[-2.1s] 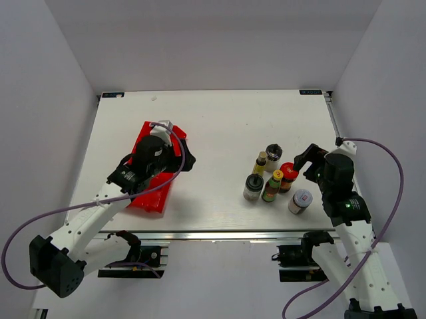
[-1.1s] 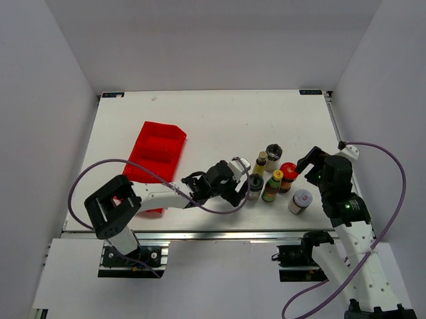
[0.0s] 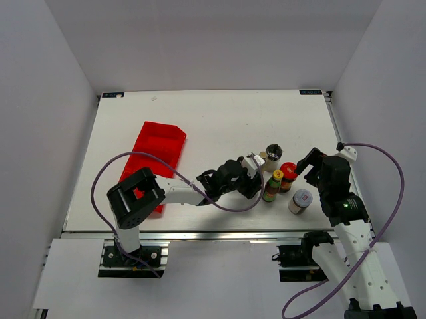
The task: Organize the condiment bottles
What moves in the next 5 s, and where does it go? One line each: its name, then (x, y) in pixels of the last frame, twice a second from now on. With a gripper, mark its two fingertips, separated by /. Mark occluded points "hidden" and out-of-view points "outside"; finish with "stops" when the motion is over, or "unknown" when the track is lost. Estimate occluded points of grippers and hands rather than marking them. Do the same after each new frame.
robot's left gripper: (251, 174)/(262, 187) (237, 165)/(250, 178) (173, 124)/(190, 128) (148, 115)/(164, 116) (149, 126)/(165, 127) (146, 133)/(162, 133) (141, 128)/(161, 127) (167, 113)/(188, 115) (233, 156)/(248, 167) (248, 159)/(263, 172) (256, 157)/(266, 166)

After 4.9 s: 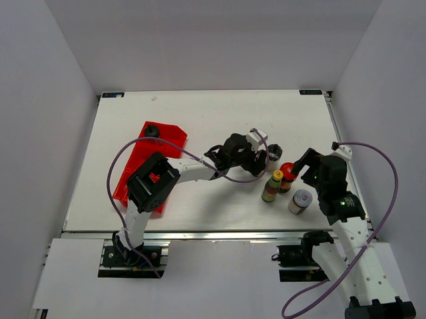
small yellow-label bottle: (260, 165) (258, 165) (228, 152) hidden hidden hidden hidden hidden hidden (139, 156) (139, 156)
robot's left gripper: (255, 156)/(266, 167) (258, 158)/(265, 165) (230, 146)/(238, 152) (160, 130)/(170, 132) (138, 144)/(149, 143) (133, 150)/(143, 148) (133, 152)/(143, 149) (131, 154)/(142, 151) (127, 151)/(146, 144) (125, 129)/(147, 121) (221, 169)/(237, 184)

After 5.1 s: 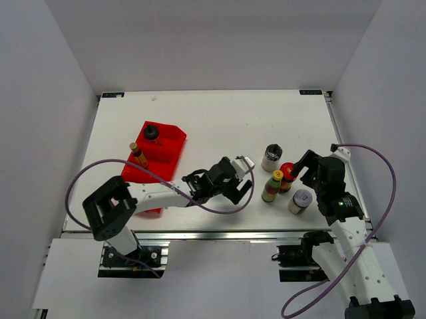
green-label bottle with yellow cap: (272, 186) (272, 186) (272, 186) (270, 185) (244, 179) (194, 162) (154, 153) (154, 156) stops
robot's left gripper: (229, 175)/(244, 191) (262, 181)/(275, 198) (272, 172)/(286, 189) (273, 174)/(282, 184) (245, 167)/(255, 176) (171, 139)/(184, 142) (148, 140)/(160, 141) (148, 147)/(160, 147) (138, 147)/(158, 144) (131, 126)/(154, 118) (213, 140)/(232, 149)

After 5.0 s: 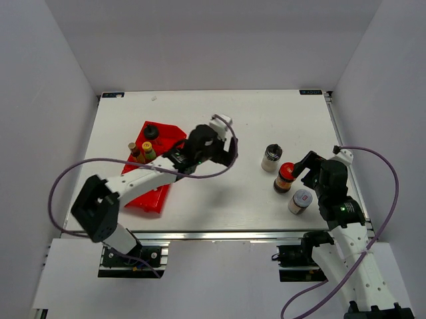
robot's left gripper: (217, 144)/(236, 154) (245, 157)/(261, 169) (258, 152)/(272, 165) (266, 147)/(280, 159) (269, 143)/(281, 153) (246, 138)/(260, 147) (189, 121)/(206, 125) (163, 121)/(180, 122) (161, 126)/(178, 126) (161, 125)/(177, 124) (157, 129)/(176, 127)
robot's right gripper: (296, 164)/(315, 174) (296, 165)/(315, 176) (296, 165)/(316, 176) (296, 165)/(316, 175) (297, 164)/(316, 174) (291, 156)/(311, 166) (284, 144)/(304, 152) stops

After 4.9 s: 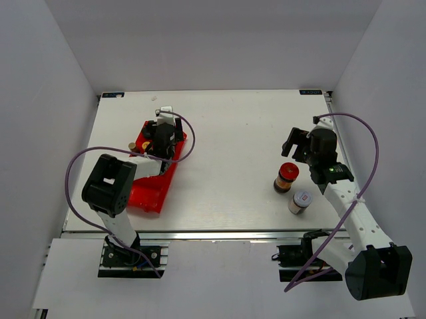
sauce jar with red lid: (286, 177) (286, 177) (286, 177) (286, 177) (286, 177) (287, 175) (285, 172) (258, 173) hidden hidden hidden
robot's left gripper: (159, 129)/(176, 127) (156, 126)/(177, 123) (185, 111)/(206, 112) (247, 164)/(263, 178) (271, 169)/(285, 185) (280, 163)/(295, 179) (287, 157)/(300, 170) (260, 161)/(274, 172) (185, 156)/(205, 158) (133, 176)/(152, 168) (123, 181)/(141, 172)
robot's right gripper: (284, 145)/(305, 150) (284, 145)/(305, 150) (294, 157)/(315, 167) (309, 159)/(329, 173) (309, 153)/(329, 166) (308, 153)/(328, 166) (307, 152)/(328, 165) (304, 152)/(325, 164) (301, 152)/(321, 163) (298, 151)/(318, 162) (297, 151)/(317, 161)

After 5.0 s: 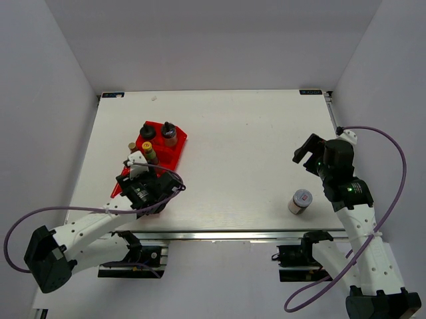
robot's left gripper: (123, 181)/(141, 172) (119, 180)/(134, 169) (119, 181)/(132, 169) (115, 181)/(128, 170) (112, 182)/(128, 171) (112, 185)/(129, 171) (121, 170)/(137, 152) (145, 132)/(166, 123) (245, 161)/(262, 174) (234, 176)/(251, 188) (219, 172)/(239, 182)
robot's right gripper: (297, 151)/(317, 161) (296, 151)/(316, 161) (296, 151)/(316, 162) (296, 151)/(316, 161) (295, 153)/(316, 163) (294, 153)/(315, 163) (293, 154)/(313, 163) (292, 154)/(312, 163) (309, 159)/(329, 172) (300, 179)/(320, 191) (294, 192)/(313, 203)

